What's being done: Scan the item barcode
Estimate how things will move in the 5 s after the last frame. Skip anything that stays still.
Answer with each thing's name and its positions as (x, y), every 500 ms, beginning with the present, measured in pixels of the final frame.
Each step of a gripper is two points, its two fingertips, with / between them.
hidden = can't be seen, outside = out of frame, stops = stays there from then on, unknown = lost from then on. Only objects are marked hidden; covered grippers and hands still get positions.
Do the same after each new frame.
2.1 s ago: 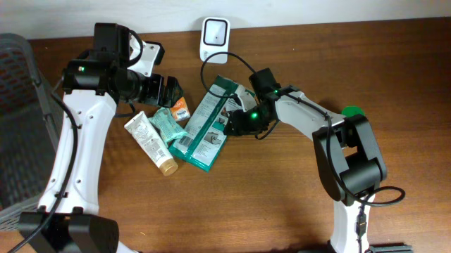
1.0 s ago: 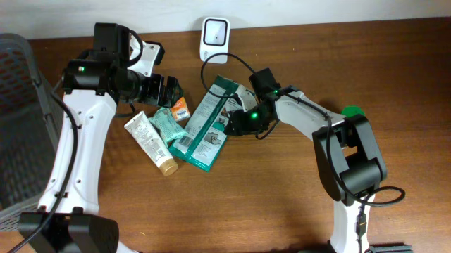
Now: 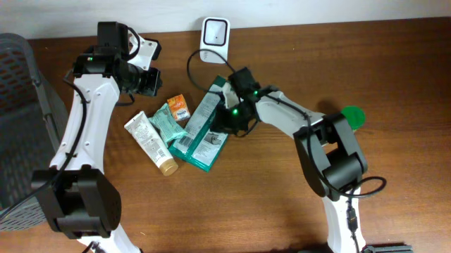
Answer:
large green and white flat package: (210, 123) (229, 124) (238, 119) stops
robot's left gripper: (155, 82)/(158, 83) (175, 90)/(178, 91) (179, 92)/(181, 92) (206, 107)/(206, 107) (207, 124)/(207, 124) (216, 130)/(216, 130) (228, 135)/(228, 135) (227, 128)/(227, 128) (224, 109)/(224, 109) (225, 115)/(225, 115) (225, 118)/(225, 118)
robot's right gripper: (212, 130)/(214, 131) (238, 137)/(239, 137) (243, 119)/(247, 118) (263, 108)/(272, 110) (266, 109)/(277, 111) (266, 109)/(278, 111) (267, 109)/(278, 111) (267, 110)/(279, 112) (262, 116)/(276, 118) (249, 123)/(260, 128) (238, 125)/(240, 125)

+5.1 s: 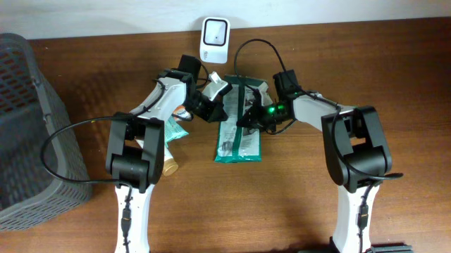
large green and white flat package: (241, 119) (247, 118) (250, 121) (254, 115) (259, 60) hidden (196, 19) (197, 19) hidden (322, 105) (329, 129)
robot's left gripper: (225, 118)/(225, 118) (158, 85)/(162, 85) (123, 87)/(155, 86) stops
robot's right gripper: (239, 125)/(240, 125) (245, 124)/(245, 124) (245, 124)/(246, 124) (255, 123)/(255, 123) (254, 60)/(255, 60) outside (201, 25)/(201, 24) (200, 19)/(200, 19) (231, 22)/(232, 22) (318, 104)/(318, 104) (331, 127)/(337, 127)

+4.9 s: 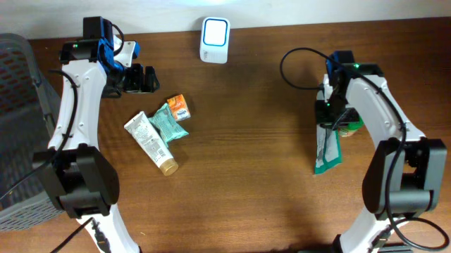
small orange pack: (179, 108) (179, 108) (179, 108) (179, 108) (197, 112) (215, 116) (227, 117) (230, 119) (232, 121) (231, 115) (227, 99)
robot's right gripper: (327, 126)/(332, 126) (337, 112)/(370, 118) (251, 72)/(280, 69) (184, 101)/(200, 99) (178, 110)/(186, 109) (219, 110)/(220, 110) (222, 120)/(234, 118) (230, 104)/(241, 98) (237, 127)/(246, 123) (236, 125)/(238, 125) (228, 109)/(228, 109)

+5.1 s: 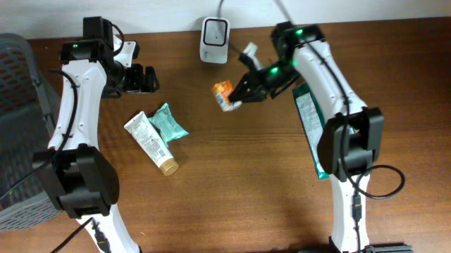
large green and white flat package: (330, 124) (330, 124) (330, 124) (330, 124) (330, 124) (330, 124) (330, 124) (330, 124) (325, 129) (319, 135) (314, 141)
small orange pack: (226, 96) (239, 84) (238, 42) hidden hidden hidden hidden (301, 81) (305, 83) (303, 83) (300, 83)
robot's right gripper: (232, 100)/(232, 100) (246, 90)/(246, 90) (248, 51)/(248, 51) (230, 21)/(230, 21) (222, 30)/(223, 30) (274, 51)/(274, 51) (288, 76)/(289, 76) (305, 81)/(310, 82) (304, 88)/(330, 96) (270, 77)/(296, 79) (244, 91)/(270, 89)

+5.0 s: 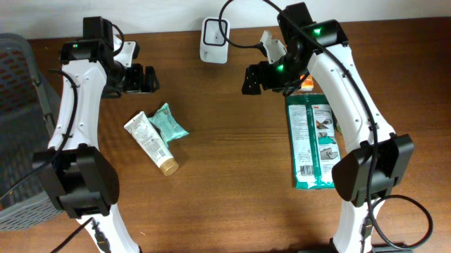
robot's left gripper: (123, 88)/(155, 86) (123, 88)/(155, 86) (123, 88)/(155, 86) (123, 88)/(155, 86) (123, 88)/(155, 86) (123, 88)/(155, 86) (123, 88)/(155, 86) (123, 88)/(155, 86) (123, 87)/(155, 86) (83, 39)/(117, 34) (67, 53)/(97, 44)
robot's right gripper: (244, 91)/(270, 89) (244, 91)/(271, 89) (244, 91)/(271, 89) (244, 91)/(271, 89) (244, 91)/(271, 89) (244, 93)/(272, 91) (217, 103)/(241, 99) (200, 114)/(224, 111) (195, 110)/(220, 106) (182, 115)/(201, 112) (168, 133)/(180, 130)

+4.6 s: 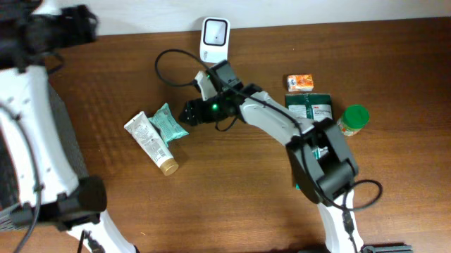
small teal wipes packet: (168, 124) (167, 124) (209, 137) (220, 140) (221, 140) (221, 140) (222, 141) (222, 141) (221, 135) hidden hidden
robot's left gripper: (54, 30)/(91, 22) (76, 56)/(104, 48) (114, 68)/(141, 64) (119, 67)/(144, 63) (98, 69)/(131, 59) stops
robot's right gripper: (180, 119)/(197, 116) (173, 133)/(177, 132) (223, 141)/(226, 138) (224, 129)/(233, 128) (208, 161)/(218, 158) (228, 152)/(237, 150) (237, 122)/(251, 116) (221, 141)/(228, 137) (226, 101)/(226, 101) outside (222, 9)/(222, 9)

